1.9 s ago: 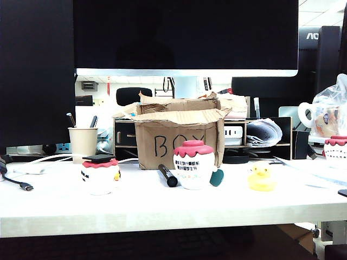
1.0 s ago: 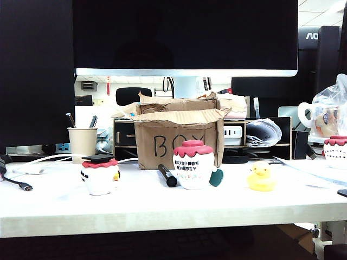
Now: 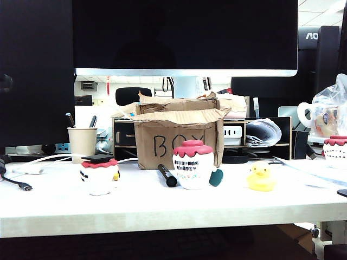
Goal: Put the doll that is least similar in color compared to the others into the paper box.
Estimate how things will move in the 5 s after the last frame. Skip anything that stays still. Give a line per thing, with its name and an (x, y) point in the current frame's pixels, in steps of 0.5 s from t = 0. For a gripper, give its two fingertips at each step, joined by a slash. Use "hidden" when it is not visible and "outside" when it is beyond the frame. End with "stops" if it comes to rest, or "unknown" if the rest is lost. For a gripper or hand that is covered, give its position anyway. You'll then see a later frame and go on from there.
yellow rubber duck: (262, 177) (262, 177) (262, 177) (262, 177) (262, 177) (262, 177) (262, 177) (262, 177) (262, 178) (262, 169) (261, 135)
robot's left gripper: (9, 79)/(9, 79) (14, 117)/(14, 117) stops
robot's right gripper: outside outside outside (281, 102)/(285, 103) (254, 142)/(283, 142) (246, 146)/(280, 145) (242, 178)/(276, 173) (244, 188)/(279, 180) (257, 181)/(264, 180) (257, 182)/(264, 180) (256, 144)/(264, 143)

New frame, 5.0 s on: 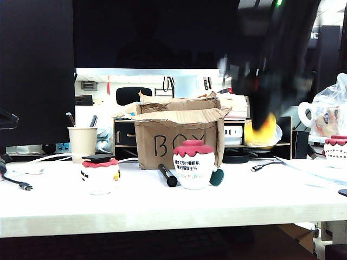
yellow rubber duck: (261, 131) (216, 68) (188, 83) hidden hidden hidden hidden hidden hidden hidden hidden
robot's left gripper: (15, 117)/(15, 117) (15, 117)/(15, 117) (15, 117)/(15, 117) (15, 117)/(15, 117) (15, 117)/(15, 117) outside outside outside stops
robot's right gripper: (256, 137)/(263, 136) (208, 66)/(215, 68) (182, 85)/(189, 87) (179, 88)/(195, 93) (196, 57)/(197, 57) (220, 24)/(221, 24) (243, 23)/(244, 24) outside outside stops

